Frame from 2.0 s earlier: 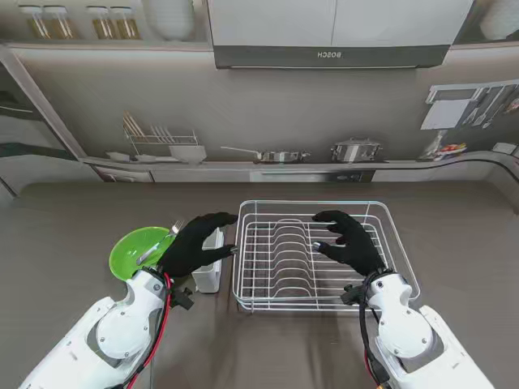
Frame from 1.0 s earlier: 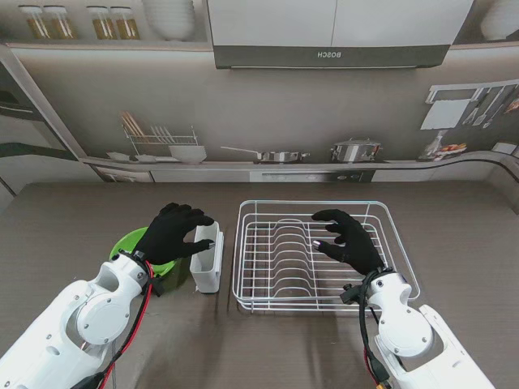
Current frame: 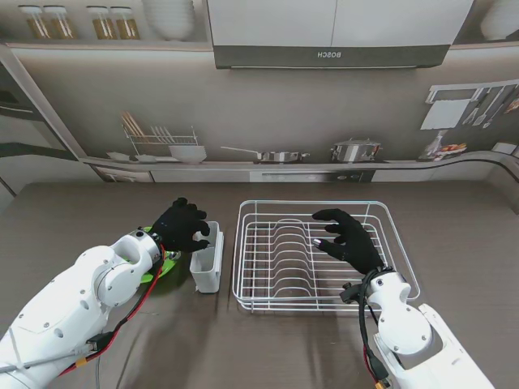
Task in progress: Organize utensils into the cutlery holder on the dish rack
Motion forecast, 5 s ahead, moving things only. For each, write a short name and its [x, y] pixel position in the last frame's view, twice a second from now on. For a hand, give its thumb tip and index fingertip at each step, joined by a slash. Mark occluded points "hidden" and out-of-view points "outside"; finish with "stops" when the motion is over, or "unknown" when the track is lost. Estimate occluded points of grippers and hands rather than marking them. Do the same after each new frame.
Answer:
white plastic cutlery holder: [208, 257] [205, 255] [206, 254] [205, 259] [208, 257] [209, 248] [217, 238] [223, 236] [225, 238] [226, 241] [226, 245]
left black-gloved robot hand: [208, 243]/[208, 233] [208, 252]/[211, 241] [209, 254]/[212, 241] [208, 255]/[210, 246] [212, 253]/[212, 246] [215, 242]/[211, 237] [224, 232]/[219, 226] [230, 229]/[225, 223] [232, 232]/[227, 226] [234, 236]/[229, 229] [232, 238]/[228, 232]

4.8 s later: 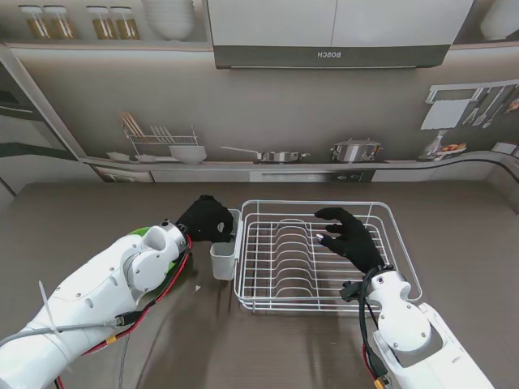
left black-gloved robot hand: [233, 237]/[228, 232] [230, 238]/[229, 232] [224, 234]/[222, 225] [200, 232]/[200, 218] [180, 233]/[182, 215] [173, 234]/[174, 216] [173, 232]/[174, 215] [176, 232]/[178, 215] [177, 232]/[180, 218] [177, 232]/[178, 223] [177, 230]/[177, 222]

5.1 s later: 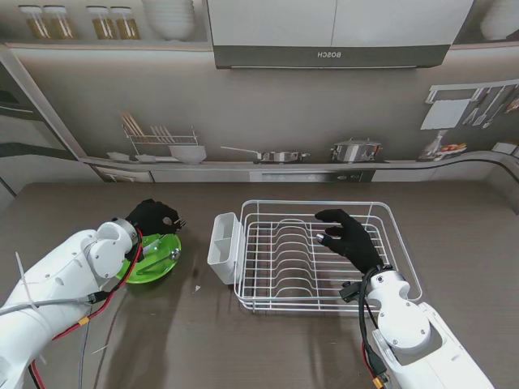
metal fork: [161, 239] [163, 239] [165, 236] [168, 231] [188, 218] [206, 210] [218, 213] [229, 217] [228, 229] [226, 229] [222, 227]
left black-gloved robot hand: [177, 229]/[177, 222] [177, 231]/[178, 224] [177, 227]/[179, 220] [181, 219]/[180, 213] [199, 203]/[199, 197] [216, 191]/[215, 185] [227, 193]/[226, 188] [236, 198]/[235, 193] [234, 211]/[234, 207] [232, 214]/[237, 201] [223, 211]/[227, 195]

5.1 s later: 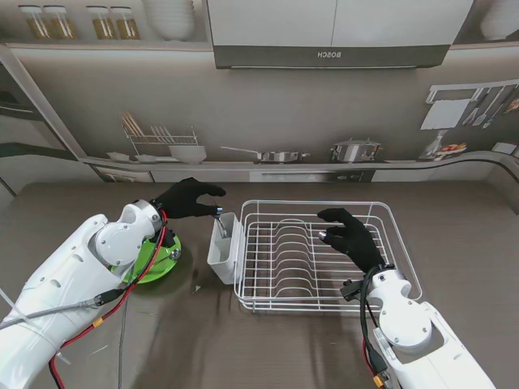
left black-gloved robot hand: [221, 210]/[225, 194] [195, 217]/[195, 196] [171, 238]/[176, 226] [175, 246]/[182, 234] [177, 250]/[185, 237] [178, 253]/[186, 242] [178, 254]/[185, 247] [180, 254]/[183, 250] [182, 254]/[184, 250] [179, 253]/[182, 247] [177, 248]/[179, 242]

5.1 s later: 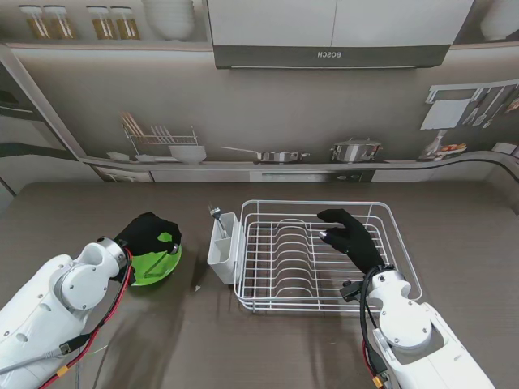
small metal spoon: [162, 259] [163, 254] [174, 238] [203, 222] [221, 220] [224, 231] [226, 244] stops
left black-gloved robot hand: [177, 247]/[178, 241] [173, 241]/[174, 234] [181, 224]/[182, 219] [209, 208]/[211, 203] [227, 205]/[229, 200] [231, 216]/[232, 211] [232, 230]/[234, 226] [226, 234]/[235, 224] [226, 228]/[231, 206] [222, 225]/[223, 200] [224, 236]/[224, 209]

